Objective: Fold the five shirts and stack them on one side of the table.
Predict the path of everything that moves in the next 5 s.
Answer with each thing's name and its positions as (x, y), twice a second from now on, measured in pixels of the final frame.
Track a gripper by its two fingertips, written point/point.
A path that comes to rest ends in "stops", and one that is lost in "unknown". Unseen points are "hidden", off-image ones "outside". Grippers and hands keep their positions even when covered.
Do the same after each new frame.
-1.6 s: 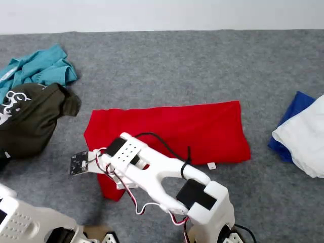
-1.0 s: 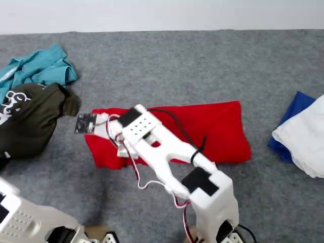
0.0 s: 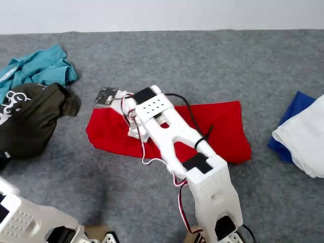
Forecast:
right gripper: (144, 129)/(146, 127) (145, 125)/(150, 120) (136, 128)/(142, 121) (129, 135)/(134, 128) (119, 144)/(123, 139) (124, 139)/(128, 134) (124, 142)/(128, 136) (123, 142)/(127, 137) (130, 136)/(134, 131) (141, 130)/(145, 125) (134, 128)/(139, 123)

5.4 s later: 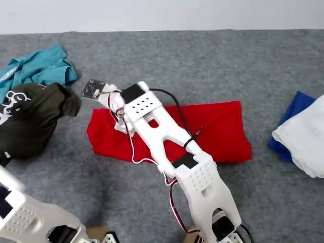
red shirt: (170, 133) (170, 133) (170, 133) (170, 133) (170, 133) (170, 133) (170, 133) (172, 133) (180, 133) (174, 134) (167, 134)
right gripper: (129, 127)/(134, 122) (153, 105)/(159, 101) (199, 99)/(208, 95) (227, 109)/(243, 109) (229, 117)/(247, 119) (229, 125)/(246, 126) (231, 129)/(243, 131) (239, 129)/(242, 130) (245, 127)/(249, 128) (216, 124)/(219, 124) (187, 121)/(190, 120)

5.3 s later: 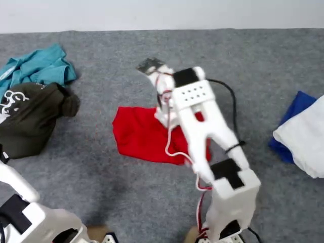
red shirt: (163, 134) (158, 133) (153, 132) (149, 132) (148, 132) (148, 132) (148, 133) stops
right gripper: (169, 119)/(172, 117) (149, 123)/(152, 121) (130, 126)/(133, 124) (109, 135)/(114, 130) (117, 125)/(124, 118) (140, 126)/(147, 120) (163, 146)/(168, 142) (162, 149)/(166, 145) (144, 152)/(149, 149) (146, 154)/(151, 151) (160, 148)/(166, 147)

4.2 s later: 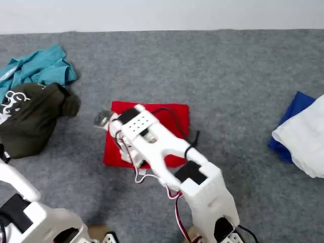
red shirt: (147, 135) (147, 135) (147, 135) (147, 135) (147, 135) (146, 134) (145, 133) (151, 128) (162, 117) (163, 115) (165, 114)
right gripper: (137, 157)/(142, 154) (152, 152)/(157, 150) (166, 146)/(171, 145) (180, 140)/(186, 140) (172, 135)/(188, 136) (170, 135)/(183, 135) (169, 135)/(177, 135) (178, 126)/(183, 125) (191, 110)/(195, 108) (191, 106)/(197, 103) (190, 102)/(202, 99)

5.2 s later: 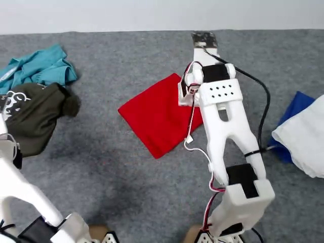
red shirt: (165, 114) (165, 114) (165, 114) (164, 113) (169, 111) (181, 109) (206, 105) (250, 103) (286, 105) (301, 116) (310, 127)
left gripper: (4, 154)/(8, 154) (8, 157)/(12, 157) (12, 157)/(16, 157) (13, 155)/(17, 155) (14, 154)/(18, 154) (15, 155)/(19, 155) (15, 158)/(19, 158) (13, 161)/(18, 161) stops
right gripper: (189, 107)/(203, 106) (179, 109)/(195, 113) (171, 110)/(189, 118) (173, 111)/(185, 118) (181, 110)/(185, 112) (192, 104)/(195, 105) (214, 99)/(218, 100) (255, 99)/(258, 100) (290, 102)/(293, 104) (311, 112)/(315, 114) outside

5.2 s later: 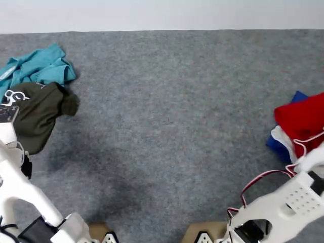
red shirt: (313, 131) (315, 133) (316, 136) (308, 136) (305, 135) (306, 135) (307, 135) stops
left gripper: (14, 163)/(18, 163) (15, 164)/(19, 164) (15, 165)/(19, 165) (16, 165)/(20, 165) (16, 165)/(20, 165) (16, 165)/(20, 165) (19, 165)/(23, 165) (21, 165)/(25, 165) (22, 163)/(26, 163) (13, 151)/(17, 151) (10, 143)/(14, 143)
right gripper: outside outside (312, 118)/(320, 125) (294, 122)/(301, 127) (296, 118)/(303, 123) (308, 130)/(314, 134) outside outside outside (300, 124)/(304, 127) (273, 126)/(278, 127)

